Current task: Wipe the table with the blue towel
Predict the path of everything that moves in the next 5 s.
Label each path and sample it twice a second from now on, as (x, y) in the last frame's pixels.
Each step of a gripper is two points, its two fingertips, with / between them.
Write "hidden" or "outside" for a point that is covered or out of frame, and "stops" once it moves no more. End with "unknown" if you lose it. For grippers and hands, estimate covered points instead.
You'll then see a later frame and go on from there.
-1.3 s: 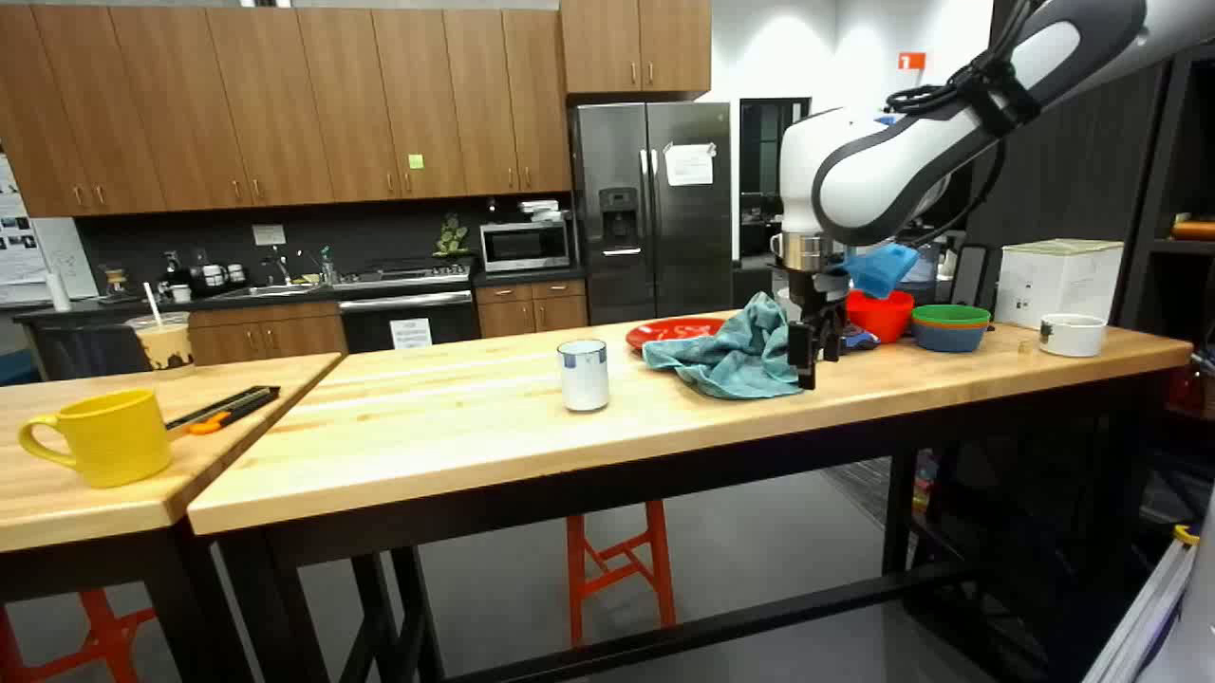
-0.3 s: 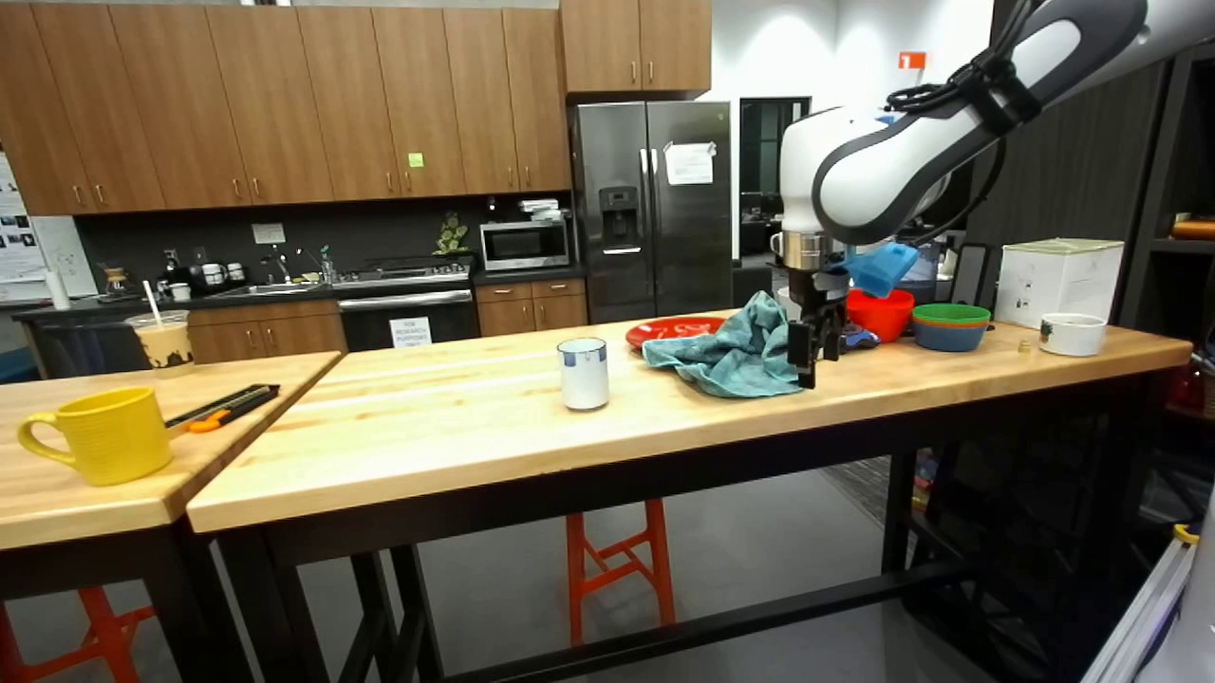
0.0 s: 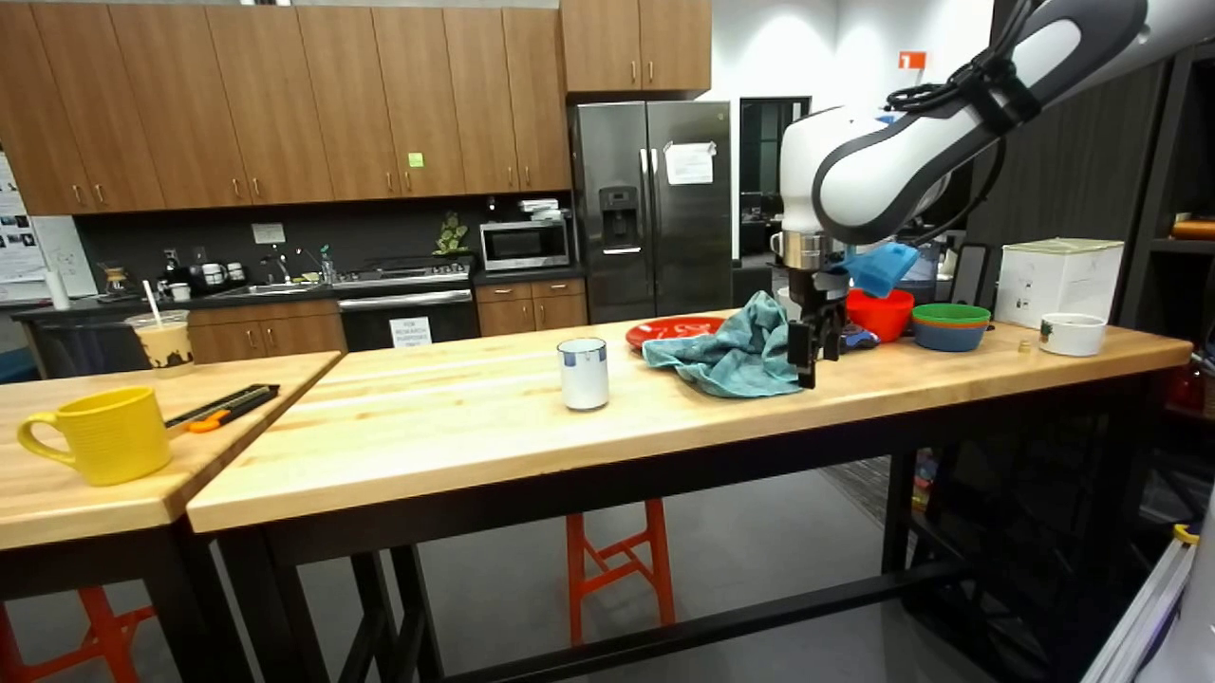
blue towel: (737, 355) (737, 355) (737, 355) (736, 355) (734, 358) (732, 360) (730, 362) (728, 362) (718, 365) (706, 368) (701, 368)
gripper: (830, 362)/(808, 387) (830, 362)/(808, 387) (830, 362)/(808, 387) (829, 362)/(808, 387) (800, 372)/(776, 398) (775, 367)/(750, 392) (759, 368)/(735, 391) (738, 368)/(714, 391) (707, 381)/(686, 403) (695, 386)/(676, 408) (686, 389)/(675, 401)

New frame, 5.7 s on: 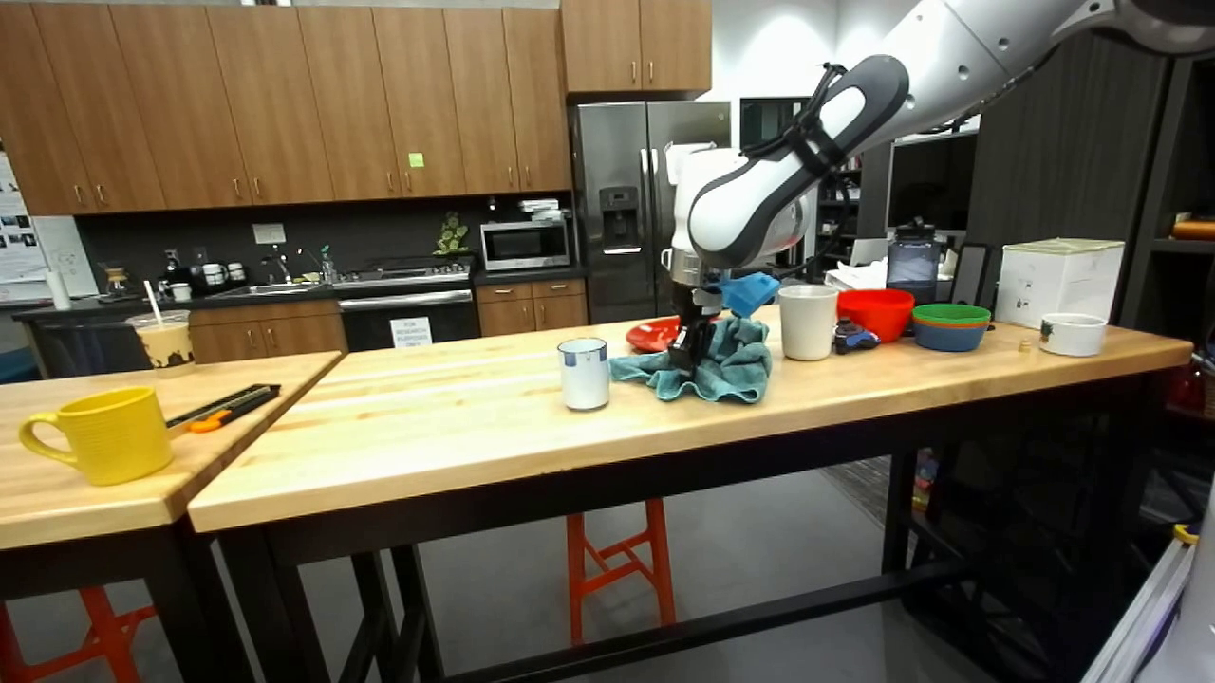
blue towel: (704, 364) (720, 357) (733, 345) (733, 343) (729, 346) (724, 357) (706, 363) (687, 368) (663, 373) (643, 378) (644, 378)
white cup with blue pattern: (583, 374) (583, 374) (583, 374) (583, 374) (583, 374) (583, 374) (583, 374) (575, 374) (550, 377) (527, 380) (522, 381)
gripper: (689, 388)/(688, 389) (720, 368)/(719, 369) (741, 340)/(740, 340) (738, 293)/(736, 294) (725, 314)/(723, 315) (696, 380)/(694, 381) (658, 395)/(657, 396) (623, 399)/(622, 400) (594, 403)/(592, 405) (568, 407)/(566, 408) (571, 405)/(568, 407)

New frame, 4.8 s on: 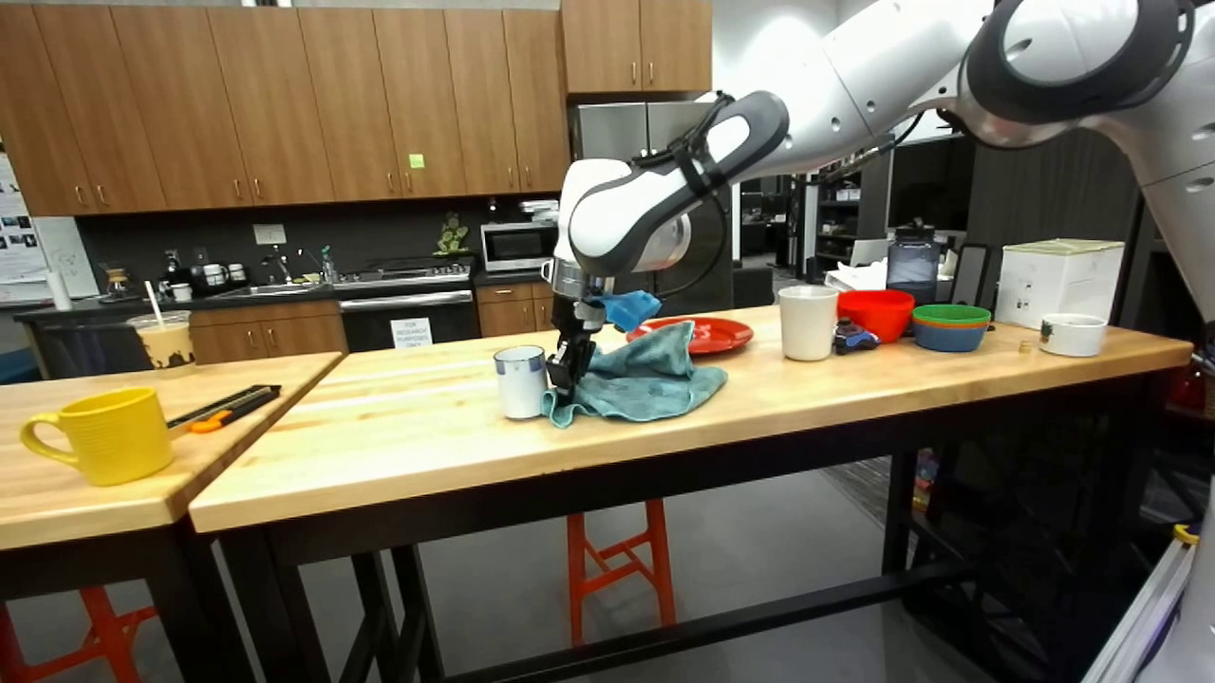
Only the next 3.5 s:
blue towel: (640, 379) (650, 376) (657, 373) (664, 371) stops
gripper: (567, 407)/(566, 408) (598, 394)/(589, 401) (643, 383)/(626, 397) (642, 384)/(626, 398) (643, 378)/(622, 396) (643, 364)/(619, 382) (646, 331)/(620, 349) (659, 300)/(630, 319)

